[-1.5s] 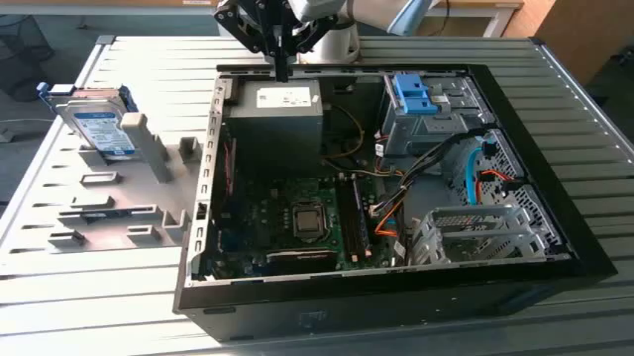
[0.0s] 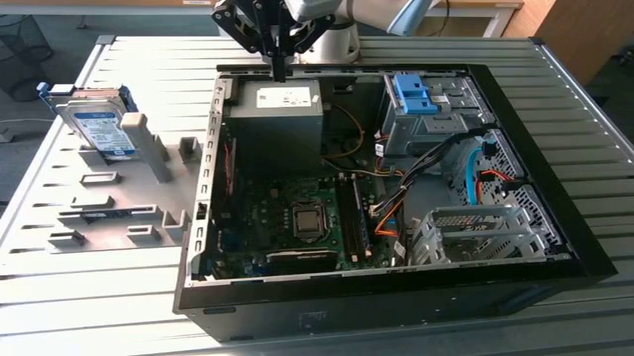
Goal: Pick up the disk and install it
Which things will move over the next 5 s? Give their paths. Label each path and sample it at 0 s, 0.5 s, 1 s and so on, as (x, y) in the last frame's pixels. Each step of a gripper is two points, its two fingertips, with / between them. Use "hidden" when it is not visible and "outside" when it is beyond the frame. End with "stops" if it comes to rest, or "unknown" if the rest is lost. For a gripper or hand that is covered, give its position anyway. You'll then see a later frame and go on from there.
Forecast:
gripper: (287, 82)/(286, 82) (286, 82)/(285, 82) (285, 82)/(284, 82) (284, 82)/(283, 82) (282, 82)/(282, 82) (281, 82)/(281, 82) (273, 82)/(273, 82) stops

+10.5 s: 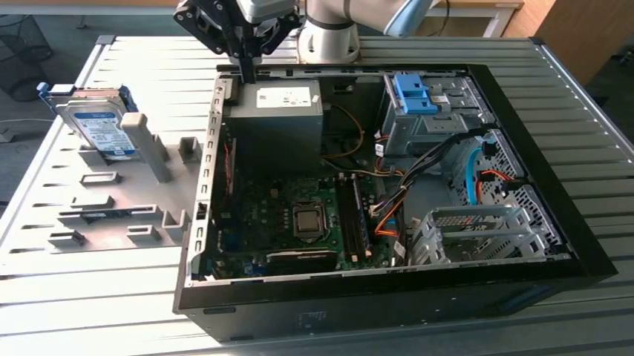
gripper: (258, 83)/(257, 83) (256, 83)/(256, 83) (255, 83)/(255, 83) (254, 84)/(253, 84) (253, 84)/(252, 84) (252, 84)/(251, 84) (250, 84)/(250, 84) (249, 84)/(248, 84) stops

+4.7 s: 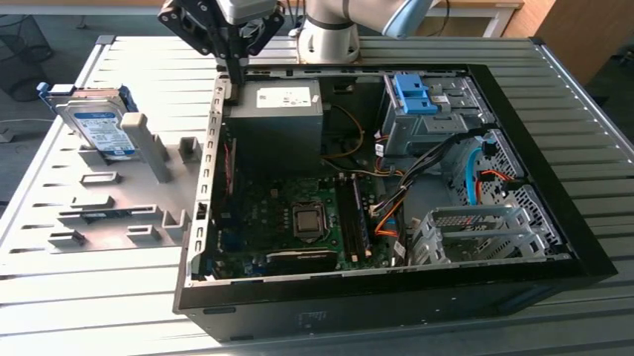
gripper: (246, 84)/(245, 84) (244, 84)/(244, 84) (243, 84)/(242, 84) (241, 85)/(241, 85) (240, 85)/(239, 85) (238, 85)/(238, 85) (236, 85)/(236, 85) (234, 85)/(234, 85) (233, 85)/(232, 85) stops

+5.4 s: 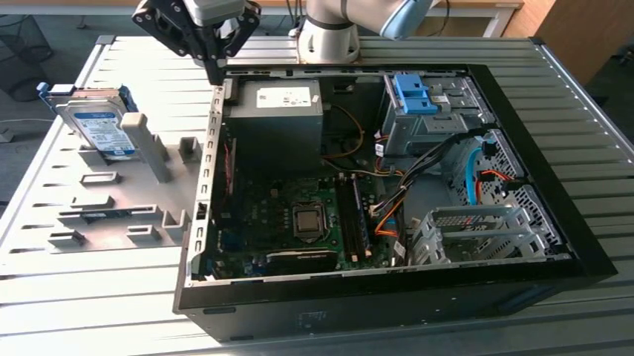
gripper: (226, 86)/(225, 86) (223, 86)/(222, 86) (220, 86)/(219, 86) (217, 86)/(216, 86) (214, 86)/(213, 86) (210, 86)/(210, 86) (205, 83)/(204, 83) (200, 80)/(200, 80) (195, 76)/(195, 76) (188, 75)/(188, 75) (186, 74)/(185, 74)

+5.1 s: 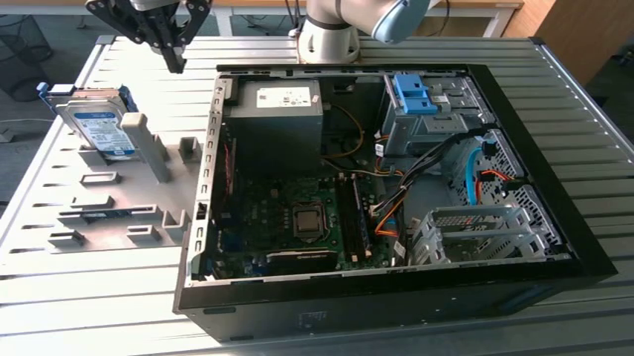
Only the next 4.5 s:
gripper: (186, 74)/(185, 74) (185, 75)/(185, 75) (184, 75)/(183, 75) (183, 75)/(182, 75) (181, 75)/(181, 75) (180, 75)/(180, 75) (179, 75)/(178, 75) (177, 76)/(177, 76) stops

